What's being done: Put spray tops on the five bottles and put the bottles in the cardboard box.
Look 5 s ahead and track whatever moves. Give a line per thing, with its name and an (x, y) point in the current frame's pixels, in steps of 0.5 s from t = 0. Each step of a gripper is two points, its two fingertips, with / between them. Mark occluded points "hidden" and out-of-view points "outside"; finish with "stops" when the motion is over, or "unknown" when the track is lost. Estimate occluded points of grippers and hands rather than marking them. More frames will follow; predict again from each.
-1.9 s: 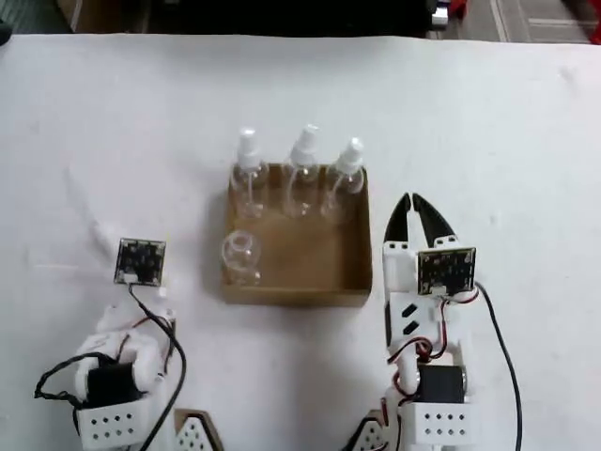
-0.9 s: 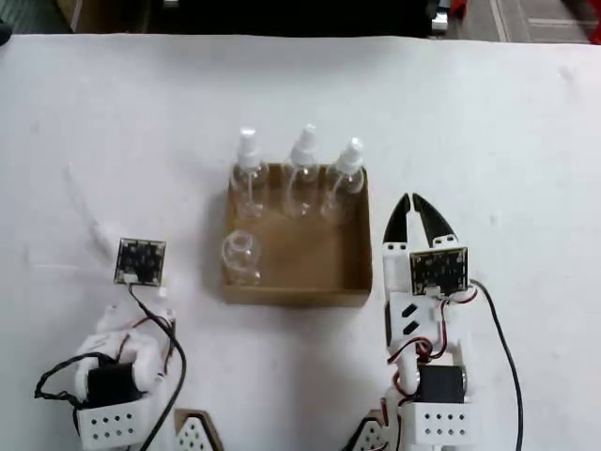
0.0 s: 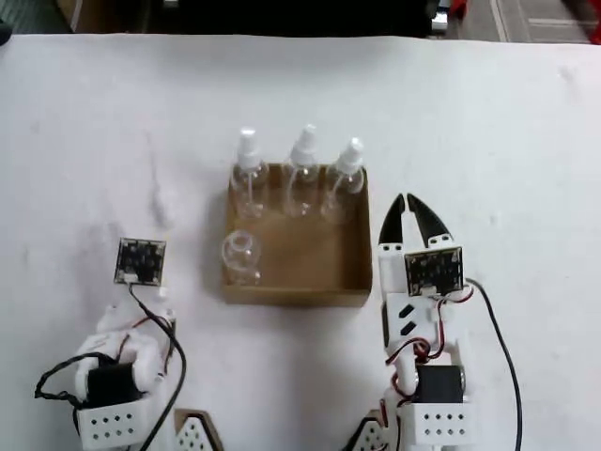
left gripper: (139, 280)/(146, 280) (139, 280)/(146, 280) (139, 280)/(147, 280) (140, 280)/(147, 280) (147, 266)/(154, 267) (155, 249)/(163, 252) (116, 223)/(122, 225) (98, 165)/(105, 170) (109, 158)/(116, 163) (122, 152)/(129, 159) (125, 154)/(133, 161)

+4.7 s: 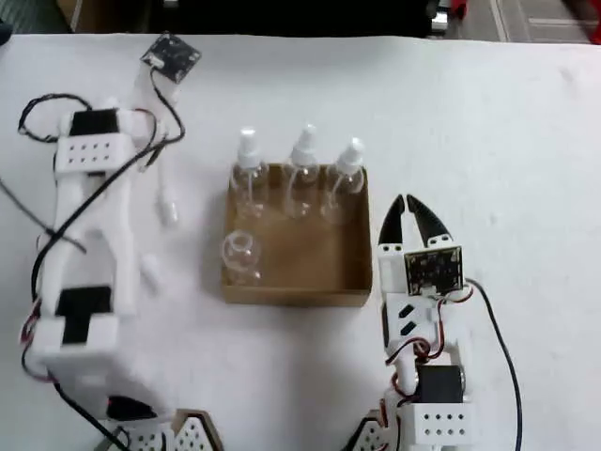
white spray top with tube: (165, 192) (160, 195) (154, 199) (148, 202) (148, 208) (150, 204) (150, 204) (150, 204) hidden hidden hidden
left gripper: (127, 150)/(134, 157) (124, 156)/(131, 163) (122, 162)/(129, 169) (119, 167)/(126, 176) (100, 183)/(106, 192) (105, 171)/(113, 181) (99, 160)/(108, 171) (102, 169)/(112, 180) (118, 197)/(128, 210) (135, 200)/(147, 221) (145, 197)/(158, 223)

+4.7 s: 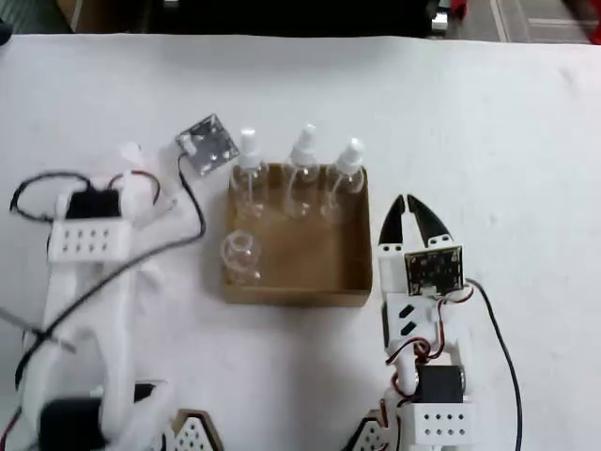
white spray top with tube: hidden hidden hidden hidden hidden hidden hidden hidden (194, 179) (186, 184) (209, 174)
white spray top with tube: (137, 254) (137, 254) (137, 254) (137, 254) (137, 254) (141, 256) (147, 255) (153, 245) hidden hidden hidden
left gripper: (141, 199)/(155, 224) (148, 195)/(159, 223) (156, 192)/(164, 222) (163, 188)/(168, 221) (167, 194)/(170, 220) (163, 195)/(166, 217) (151, 185)/(153, 206) (168, 178)/(175, 201) (187, 140)/(212, 153) (166, 135)/(196, 143) (196, 132)/(223, 140)
right gripper: (401, 195)/(408, 195) (401, 195)/(408, 195) (401, 195)/(408, 195) (401, 195)/(408, 195) (401, 195)/(408, 195) (401, 195)/(408, 195) (401, 195)/(408, 195) (401, 195)/(408, 195) (401, 195)/(408, 195) (392, 197)/(398, 196) (389, 199)/(395, 198)

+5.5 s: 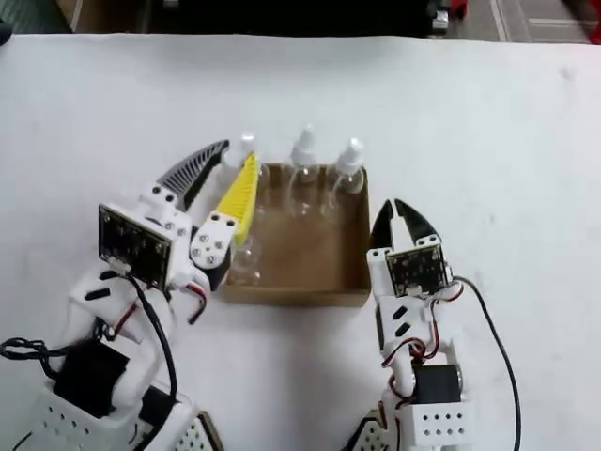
white spray top with tube: (235, 180) (240, 183) (245, 193) hidden hidden (243, 235) stops
left gripper: (229, 141)/(254, 151) (238, 142)/(262, 151) (244, 152)/(268, 163) (241, 163)/(279, 171) (220, 157)/(258, 166) (177, 162)/(212, 174) (119, 181)/(151, 199) (65, 223)/(89, 246) (59, 253)/(76, 283) (81, 265)/(95, 302) (103, 277)/(115, 322)
right gripper: (389, 199)/(395, 198) (389, 199)/(395, 198) (389, 199)/(395, 198) (389, 199)/(395, 198) (388, 199)/(395, 198) (387, 199)/(393, 198) (387, 199)/(393, 198) (387, 200)/(393, 199) (383, 202)/(390, 201) (378, 204)/(385, 203) (372, 207)/(379, 205)

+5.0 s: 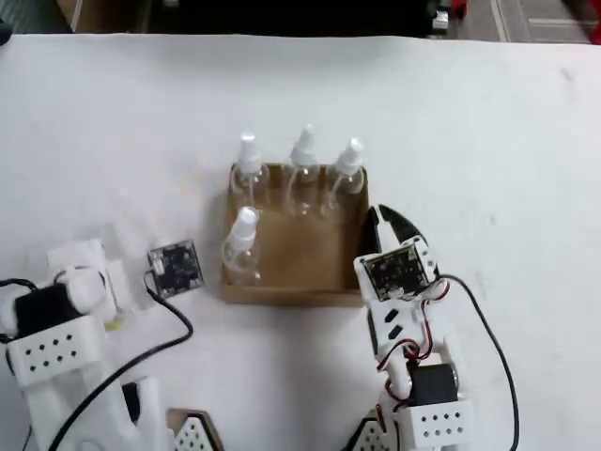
white spray top with tube: (156, 242) hidden hidden (180, 235) stops
clear plastic bottle: (109, 269) (116, 259) (124, 249) (134, 237) (120, 244) (97, 246) (115, 235) (119, 236) (120, 236) (120, 236) hidden
left gripper: (103, 277)/(115, 322) (114, 258)/(129, 301) (124, 240)/(143, 280) (101, 179)/(136, 205) (115, 215)/(137, 250) (85, 271)/(107, 303) (56, 240)/(90, 273) (16, 200)/(60, 219) (35, 166)/(88, 185) (62, 171)/(102, 185) (61, 193)/(93, 209)

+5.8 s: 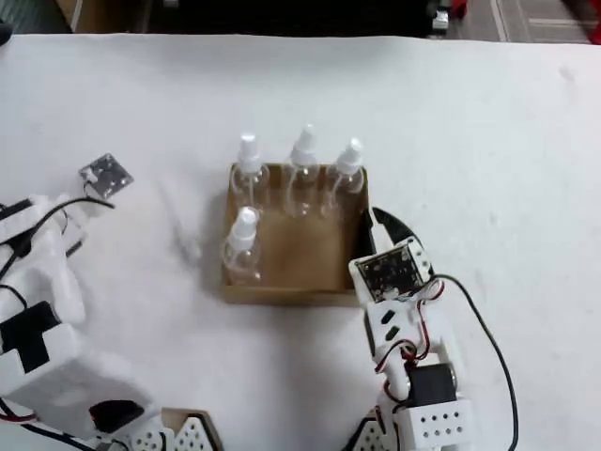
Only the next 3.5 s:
clear plastic bottle: hidden hidden (8, 305) (29, 291) (80, 229) hidden (92, 222) (92, 220)
left gripper: (49, 230)/(71, 256) (29, 269)/(50, 297) (10, 309)/(29, 339) (26, 312)/(47, 340) (76, 253)/(101, 276) (98, 163)/(130, 183) (68, 148)/(97, 168) (53, 163)/(83, 185)

